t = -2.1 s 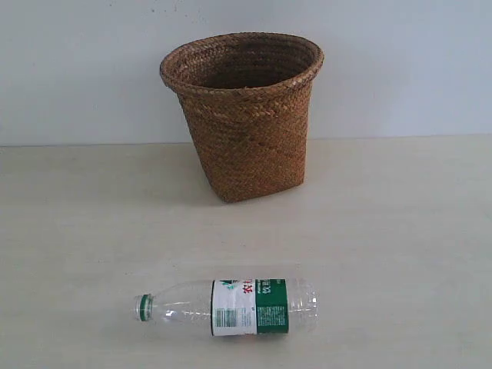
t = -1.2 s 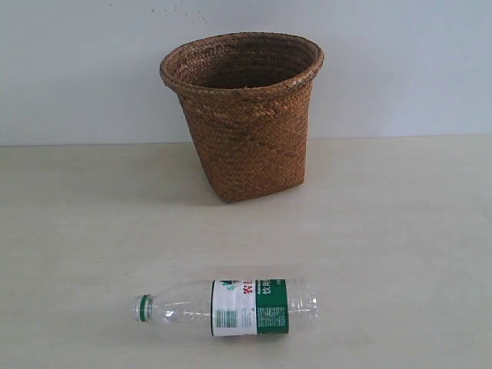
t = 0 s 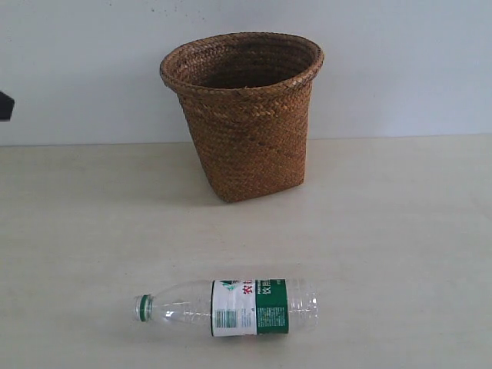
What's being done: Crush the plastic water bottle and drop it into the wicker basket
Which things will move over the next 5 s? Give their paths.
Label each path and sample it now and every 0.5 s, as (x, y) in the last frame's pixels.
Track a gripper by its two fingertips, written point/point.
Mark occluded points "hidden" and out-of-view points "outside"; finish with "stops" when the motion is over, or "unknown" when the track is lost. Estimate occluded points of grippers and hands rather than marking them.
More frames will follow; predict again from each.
clear plastic water bottle with green and white label: (228, 308) (228, 308) (228, 308) (231, 306) (234, 304) (235, 305) (235, 309) (241, 314) (245, 313) (245, 306) (244, 300)
robot's left gripper: (5, 104)/(8, 105) (112, 265)/(112, 286) (144, 286)/(128, 334) (155, 292)/(145, 336) (158, 303)/(152, 329) (161, 302)/(156, 327) (158, 309)/(153, 335) (162, 309)/(158, 336) (166, 311)/(162, 337) (166, 306)/(164, 331) (166, 304)/(165, 329)
robot's right gripper: outside (381, 235)/(381, 235) (301, 278)/(301, 278) (299, 283)/(299, 283) (283, 270)/(283, 270) (224, 271)/(224, 271) (219, 290)/(219, 290) (241, 317)/(241, 317) (251, 338)/(251, 338) (281, 286)/(281, 286) (282, 274)/(282, 274)

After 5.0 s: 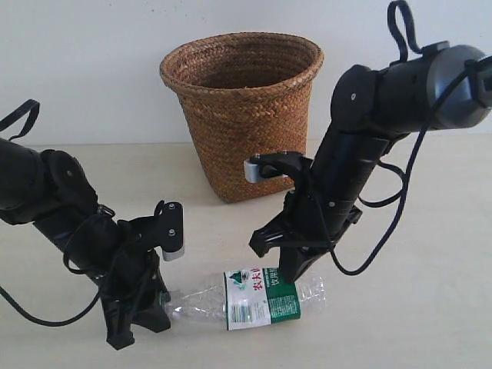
clear plastic water bottle with green and white label: (244, 300) (244, 300) (243, 301) (243, 299) (241, 300) (236, 305) (244, 295) (251, 262) (255, 239) hidden hidden
robot's left gripper: (166, 304)/(165, 329) (165, 304)/(164, 329) (165, 305)/(164, 330) (166, 301)/(166, 326) (165, 302)/(164, 327) (162, 301)/(161, 326) (167, 300)/(167, 325) (170, 285)/(169, 310) (162, 218)/(158, 249) (173, 77)/(179, 105) (170, 4)/(200, 41)
robot's right gripper: (282, 274)/(282, 274) (281, 314)/(281, 314) (273, 293)/(273, 293) (216, 256)/(216, 256) (219, 290)/(219, 290) (212, 312)/(213, 312) (220, 276)/(220, 276) (317, 232)/(317, 232) (439, 291)/(439, 291) (451, 361)/(451, 361) (439, 353)/(439, 353)

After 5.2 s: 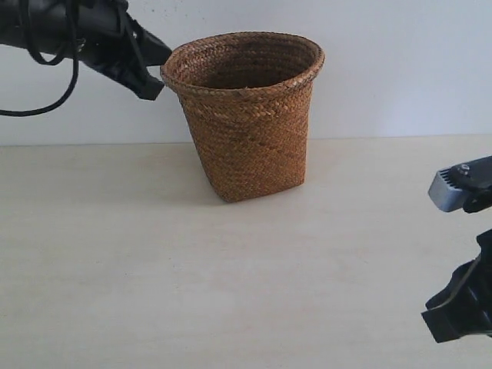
robot's left gripper: (169, 49)/(172, 52) (75, 182)/(77, 184) (5, 208)/(8, 210) outside outside outside outside outside stops
robot's right gripper: (430, 321)/(430, 321) (482, 276)/(482, 276) outside outside outside outside outside outside outside outside outside

